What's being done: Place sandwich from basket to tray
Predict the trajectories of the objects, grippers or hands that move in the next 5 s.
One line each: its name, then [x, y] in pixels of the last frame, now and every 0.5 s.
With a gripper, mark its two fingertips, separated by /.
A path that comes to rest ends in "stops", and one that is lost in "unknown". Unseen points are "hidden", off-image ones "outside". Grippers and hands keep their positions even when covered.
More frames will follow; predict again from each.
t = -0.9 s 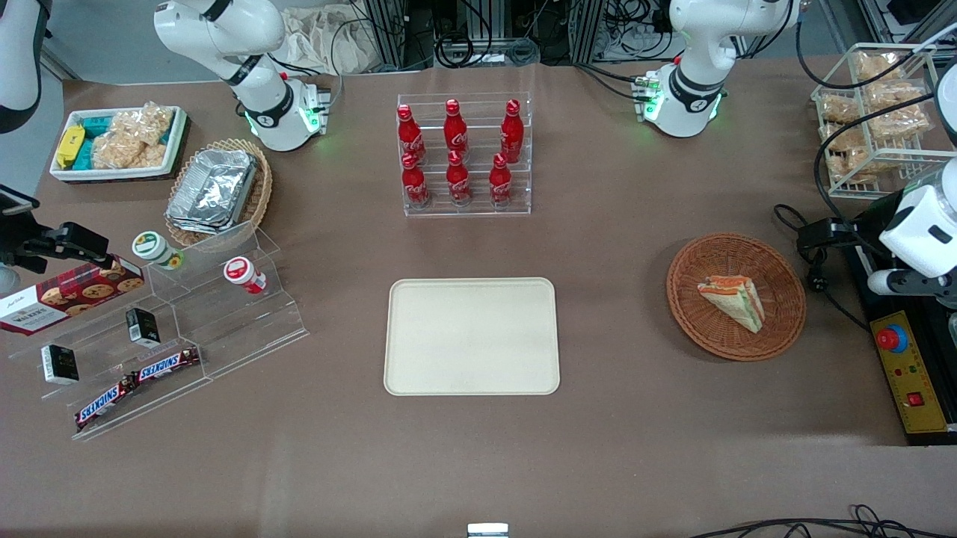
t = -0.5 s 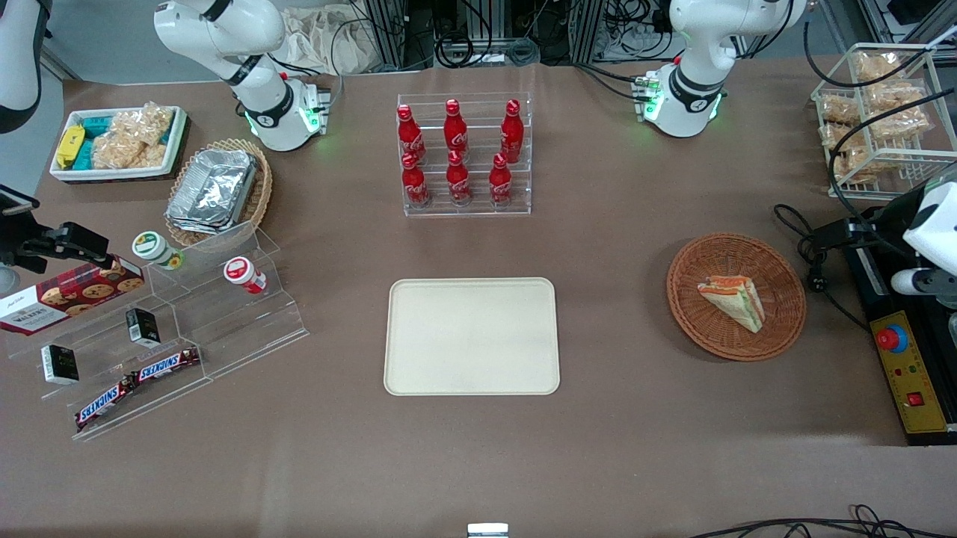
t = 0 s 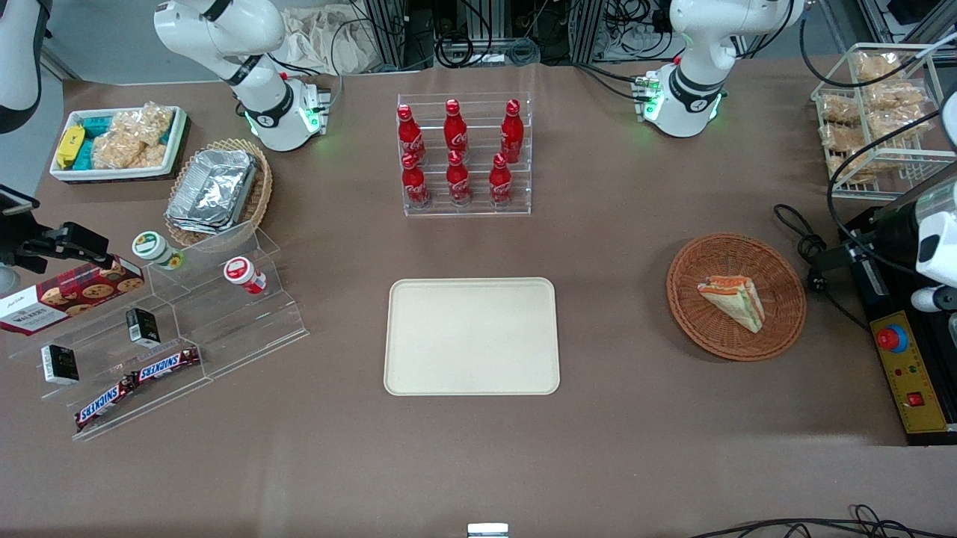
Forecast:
wrapped triangular sandwich: [734, 300] [734, 300] [734, 300] [734, 300] [734, 300] [734, 300] [743, 305] [756, 305] [771, 297] [686, 301] hidden
gripper: [818, 270]/[866, 251] [794, 291]/[824, 261] [767, 310]/[782, 275] [745, 316]/[760, 281] [740, 313]/[757, 279] [735, 311]/[753, 279] [743, 307]/[749, 295] [775, 313]/[779, 305] [809, 297]/[817, 291] [676, 287]/[686, 285] [581, 316]/[590, 315]

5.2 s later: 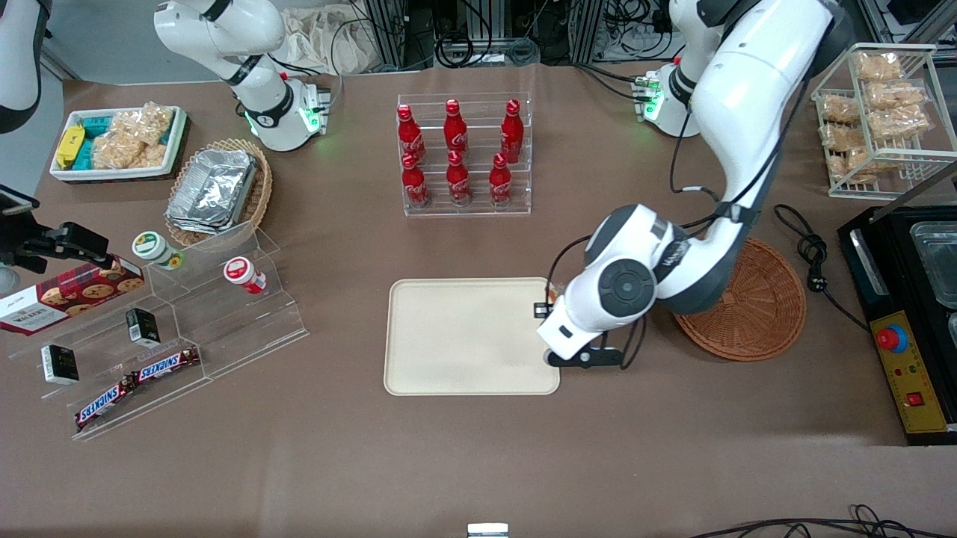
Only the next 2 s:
gripper: [555, 318]/[564, 318] [531, 324]/[538, 324] [518, 330]/[544, 329] [550, 319]/[595, 314] [630, 294]/[675, 281]

